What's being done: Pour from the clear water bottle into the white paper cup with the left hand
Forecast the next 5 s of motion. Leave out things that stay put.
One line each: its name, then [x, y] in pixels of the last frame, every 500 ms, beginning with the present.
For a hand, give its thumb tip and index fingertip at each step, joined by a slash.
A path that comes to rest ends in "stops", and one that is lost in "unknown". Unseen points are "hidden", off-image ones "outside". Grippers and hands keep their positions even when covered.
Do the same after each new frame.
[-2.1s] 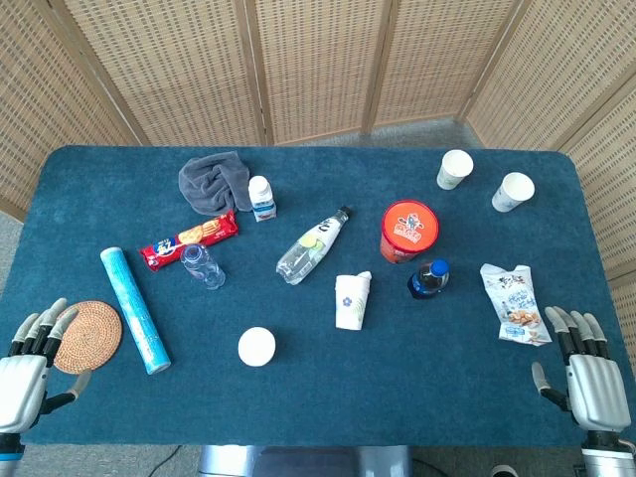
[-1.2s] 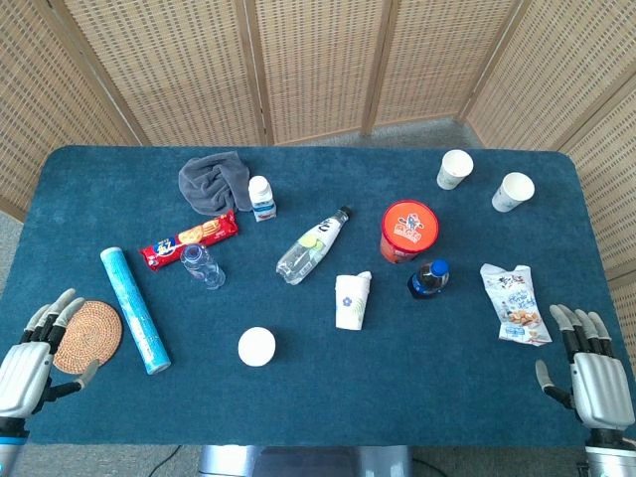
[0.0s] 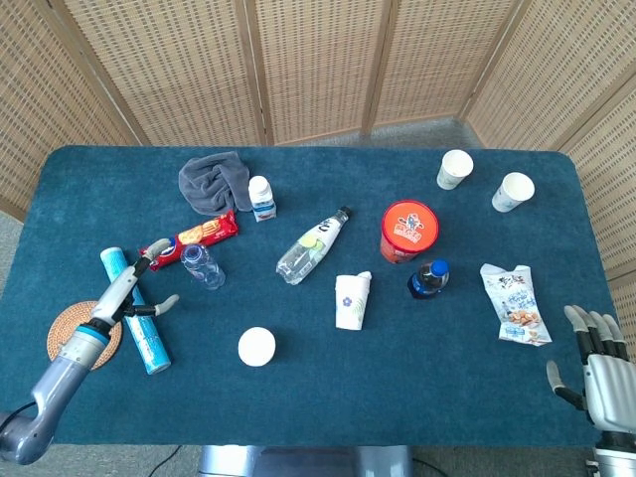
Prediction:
clear uncapped water bottle: [204, 267] [204, 267] [207, 269] [205, 263] [207, 255] [215, 259] [223, 271] [227, 281] [233, 288] [238, 289] [244, 288]
left robot hand: [177, 297]/[168, 242] [195, 289]/[187, 237] [209, 286]/[211, 247] [210, 279]/[218, 249] [209, 272]/[221, 243] [213, 276]/[229, 249] [216, 284]/[237, 260] [219, 290]/[242, 268] [223, 295]/[249, 278] [228, 295]/[254, 282] [233, 294]/[261, 286]
right robot hand: [551, 363]/[567, 307] [555, 366]/[573, 310] [562, 369]/[582, 314] [564, 371]/[585, 315] [564, 372]/[585, 316] [564, 373]/[586, 317] [564, 373]/[587, 317] [563, 373]/[587, 318] [565, 375]/[590, 320] [569, 375]/[594, 321] [572, 376]/[598, 322]

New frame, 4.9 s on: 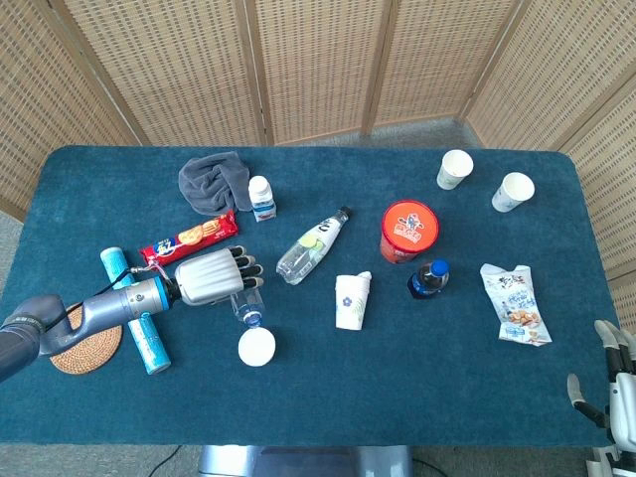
clear uncapped water bottle: [243, 288] [247, 285] [249, 282] [253, 282] [255, 283] [256, 282] [258, 282] [260, 283] [260, 284] [259, 285] [245, 284]
left robot hand: [233, 294]/[260, 285] [237, 293]/[265, 288] [241, 292]/[267, 290] [246, 292]/[271, 294] [251, 292]/[272, 298] [253, 292]/[273, 300] [255, 292]/[274, 301] [257, 293]/[275, 303] [257, 294]/[275, 304] [254, 295]/[275, 302] [236, 294]/[264, 283]

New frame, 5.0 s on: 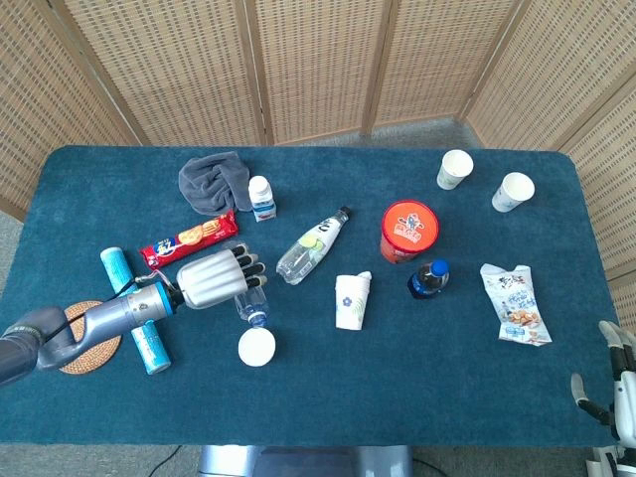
clear uncapped water bottle: [245, 284] [232, 269] [222, 260] [216, 259] [221, 266] [226, 273] stops
left robot hand: [236, 294]/[264, 283] [224, 282]/[244, 258] [223, 273]/[237, 248] [220, 271]/[233, 246] [225, 278]/[237, 254] [230, 285]/[242, 260] [231, 289]/[242, 259] [229, 291]/[237, 250] [228, 295]/[232, 245] [216, 300]/[219, 246] [188, 306]/[191, 248]
right robot hand: [575, 375]/[601, 323] [574, 375]/[600, 322] [570, 373]/[595, 319] [568, 373]/[592, 320] [573, 377]/[598, 323] [577, 379]/[603, 326] [577, 380]/[604, 328] [577, 381]/[604, 327] [575, 379]/[603, 326] [569, 376]/[595, 322] [560, 371]/[583, 316]

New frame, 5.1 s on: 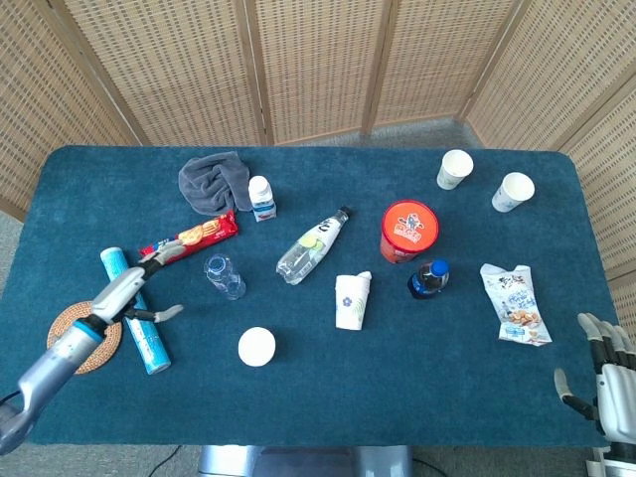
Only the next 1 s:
left robot hand: [182, 307]/[185, 248] [123, 315]/[118, 251] [64, 343]/[55, 282]
right robot hand: [558, 370]/[580, 315] [538, 355]/[552, 300] [546, 347]/[556, 292]

